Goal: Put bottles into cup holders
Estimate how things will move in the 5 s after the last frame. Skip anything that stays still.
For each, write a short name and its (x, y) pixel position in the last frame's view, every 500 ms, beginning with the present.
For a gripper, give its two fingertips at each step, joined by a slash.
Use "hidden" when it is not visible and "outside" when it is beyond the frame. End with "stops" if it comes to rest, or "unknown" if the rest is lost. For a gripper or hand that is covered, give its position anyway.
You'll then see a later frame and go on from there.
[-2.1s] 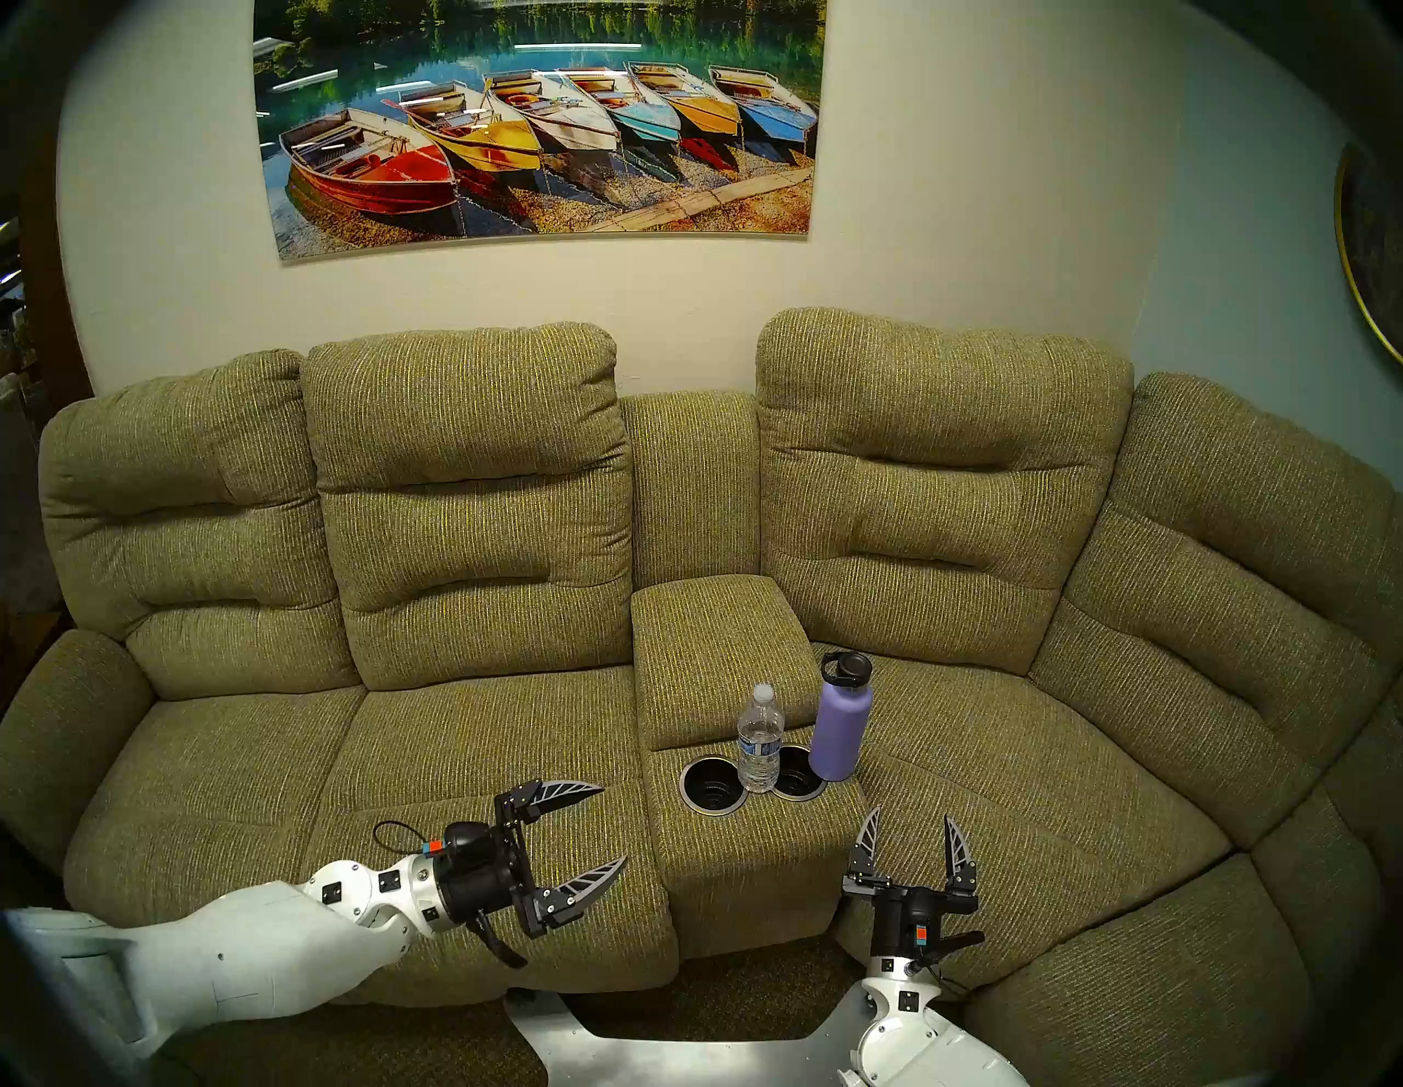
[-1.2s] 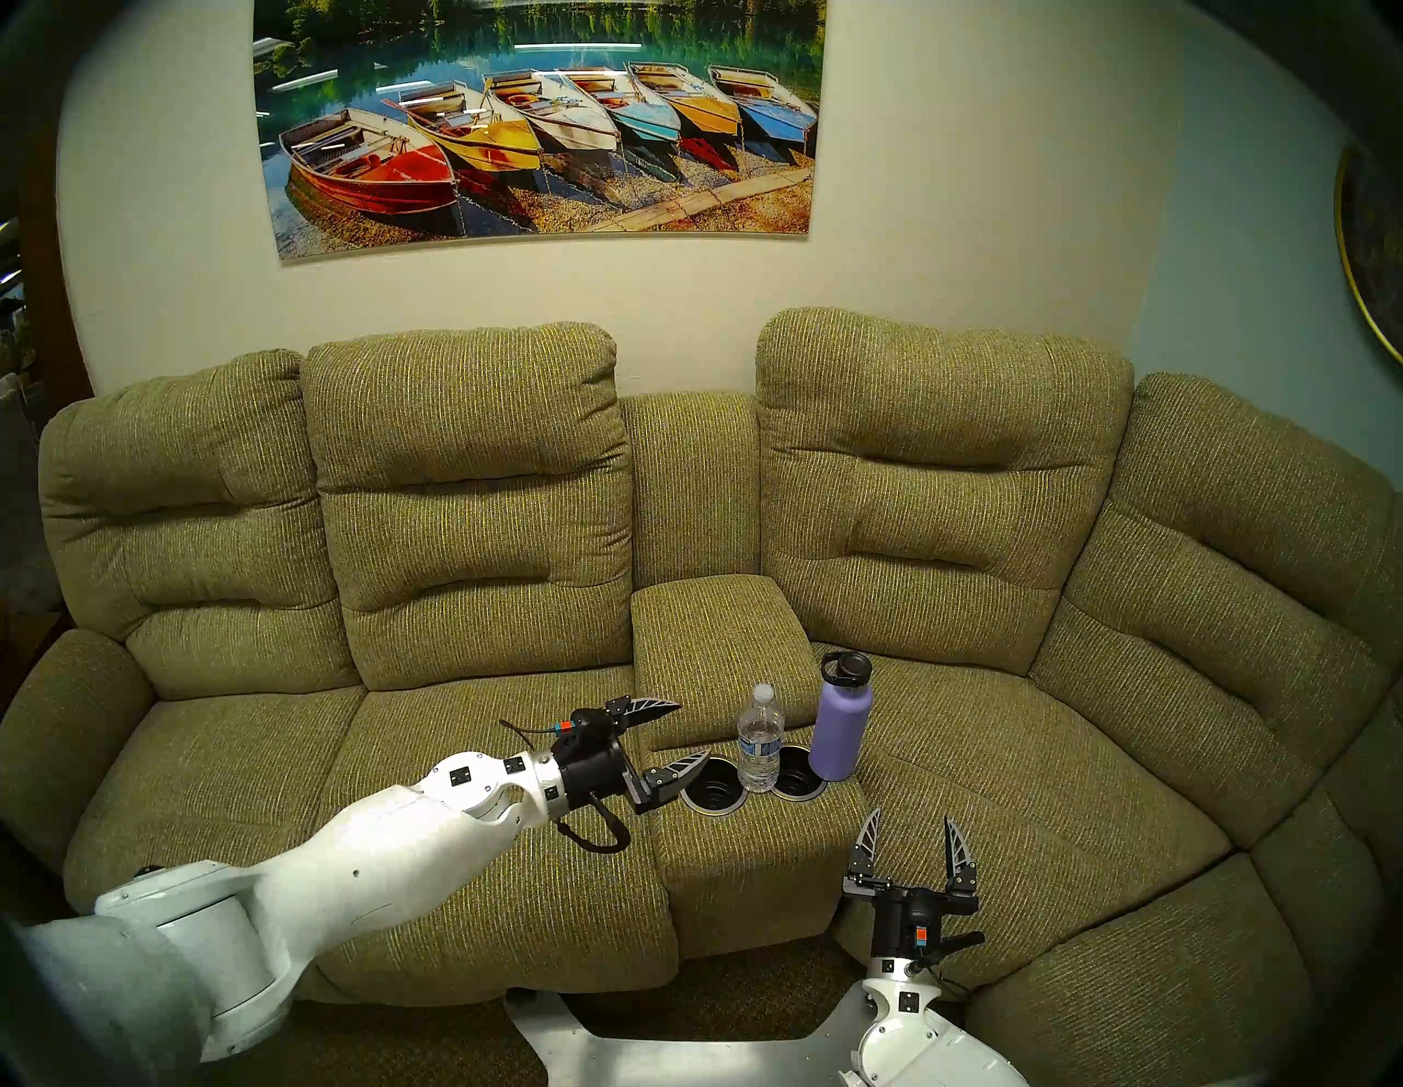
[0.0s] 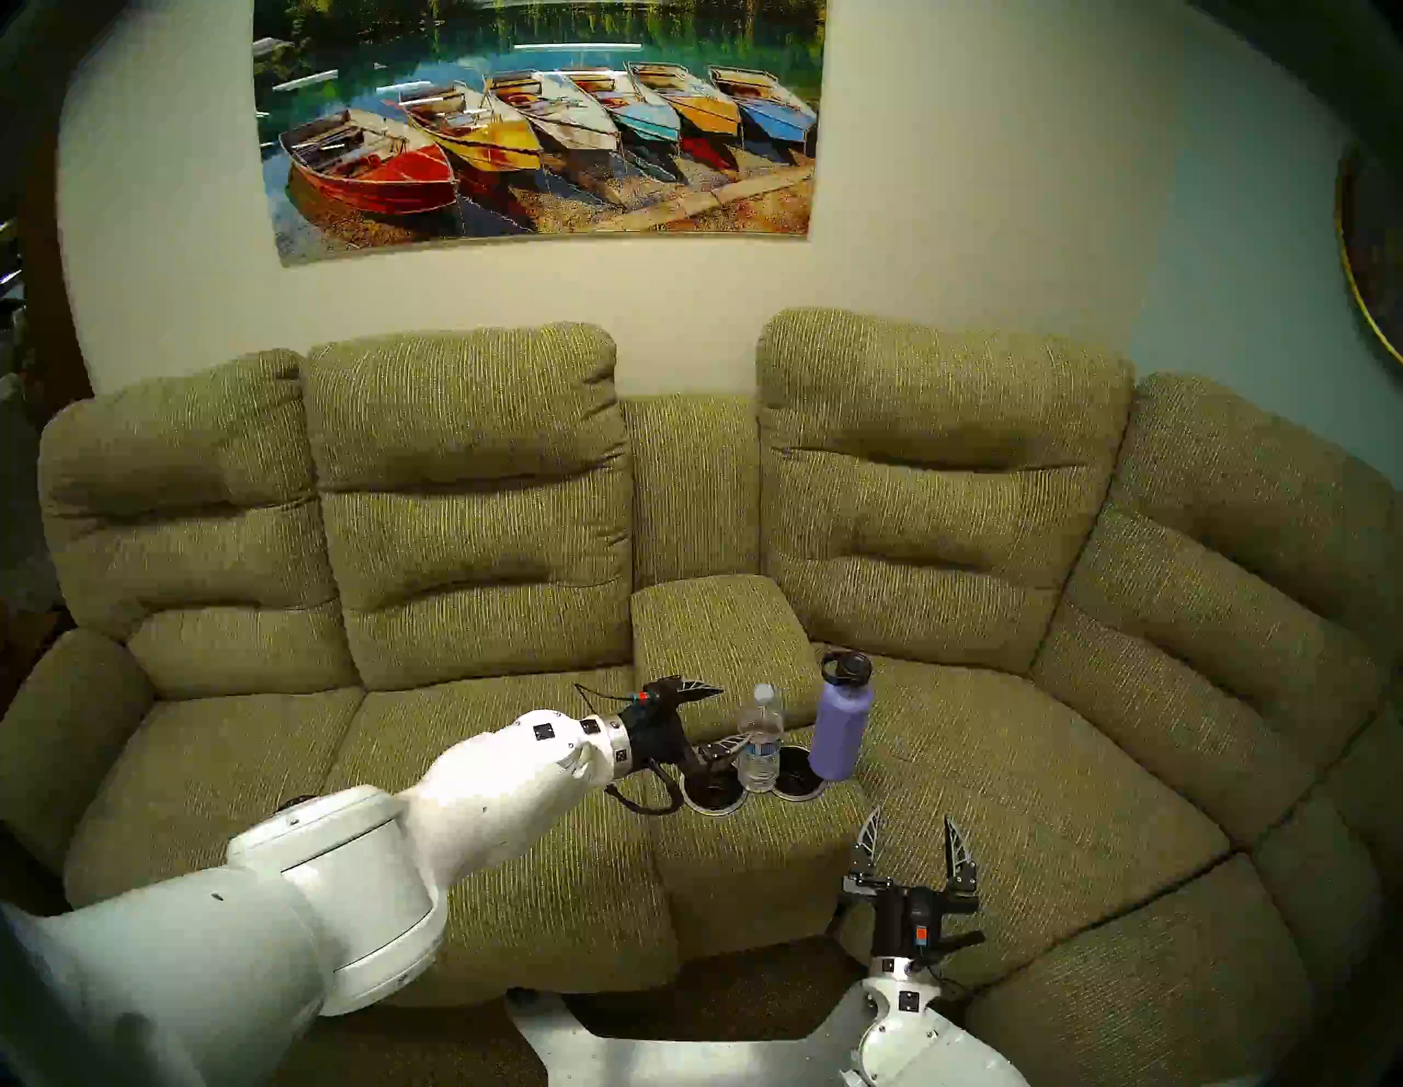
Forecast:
clear plastic water bottle: (758, 741) (758, 741) (758, 741) (758, 741) (758, 740) (752, 736) (737, 739) (729, 744) (713, 755) (700, 767) (710, 774)
robot's left gripper: (722, 694)/(752, 735) (756, 663)/(789, 701) (759, 669)/(794, 705) (751, 680)/(787, 713) (754, 684)/(786, 710) (752, 691)/(766, 702) (729, 697)/(740, 709) (726, 705)/(736, 718) (708, 716)/(717, 729) (696, 728)/(705, 741) (699, 716)/(721, 753)

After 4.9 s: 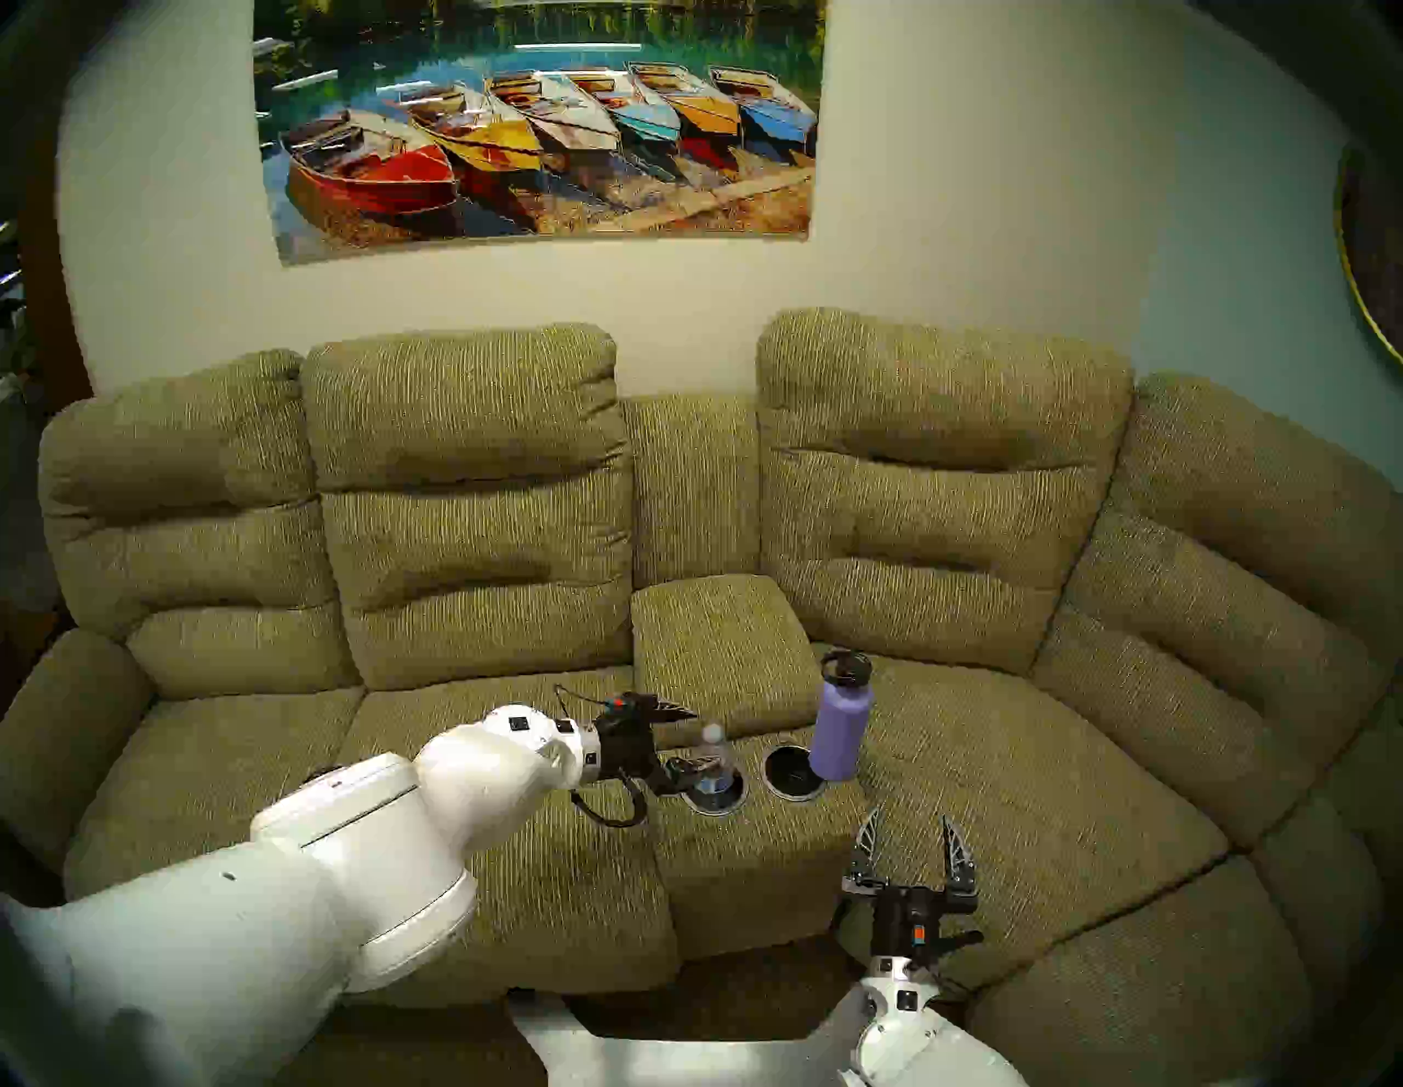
purple bottle with black lid: (840, 719) (840, 719) (840, 719) (840, 719) (840, 719) (840, 719) (840, 719) (841, 720) (827, 725) (807, 734) (803, 741)
robot's left gripper: (701, 726)/(716, 749) (669, 696)/(691, 743) (652, 692)/(678, 740) (651, 698)/(675, 750) (650, 708)/(671, 763) (650, 715)/(668, 773) stops
robot's right gripper: (942, 816)/(877, 806) (941, 815)/(876, 805) (899, 771)/(835, 763) (864, 714)/(804, 706) (865, 681)/(809, 673) (867, 664)/(813, 659) (874, 661)/(822, 655) (872, 667)/(846, 660) (859, 672)/(833, 664) (841, 682)/(816, 674) (831, 690)/(807, 683)

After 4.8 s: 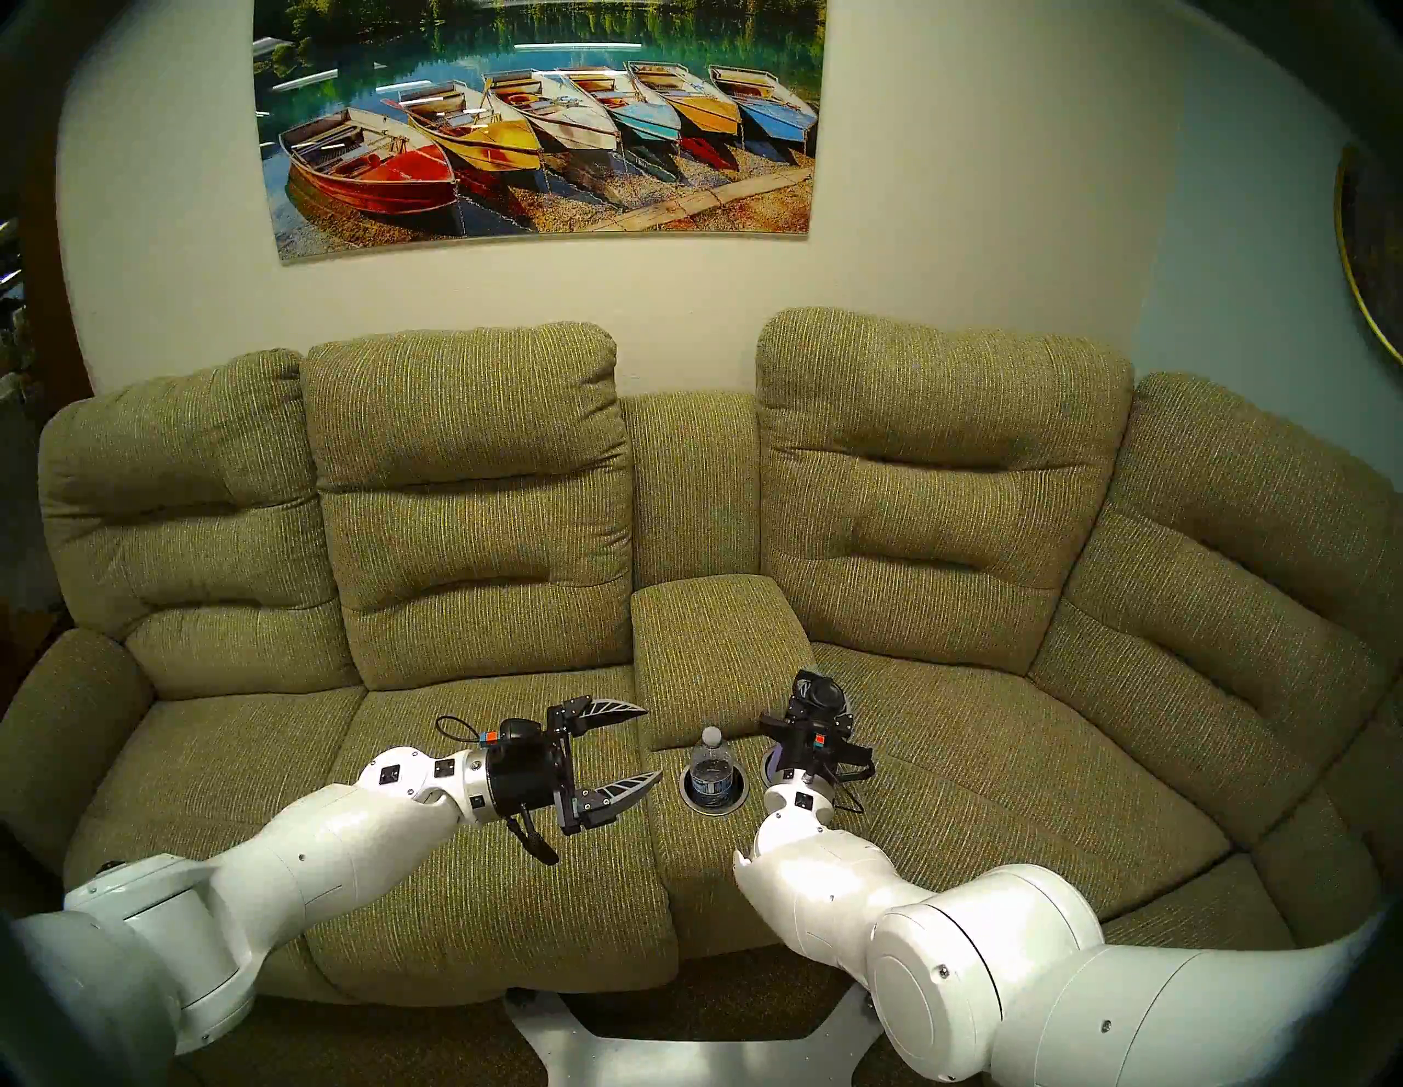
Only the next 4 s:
purple bottle with black lid: (804, 736) (800, 747) (799, 756) (798, 766) stops
robot's right gripper: (836, 685)/(812, 678) (823, 698)/(798, 692) (816, 716)/(791, 712) (813, 729)/(786, 725) (828, 740)/(776, 732) (833, 712)/(777, 703) (860, 725)/(802, 717) (899, 762)/(836, 759) (937, 790)/(872, 779)

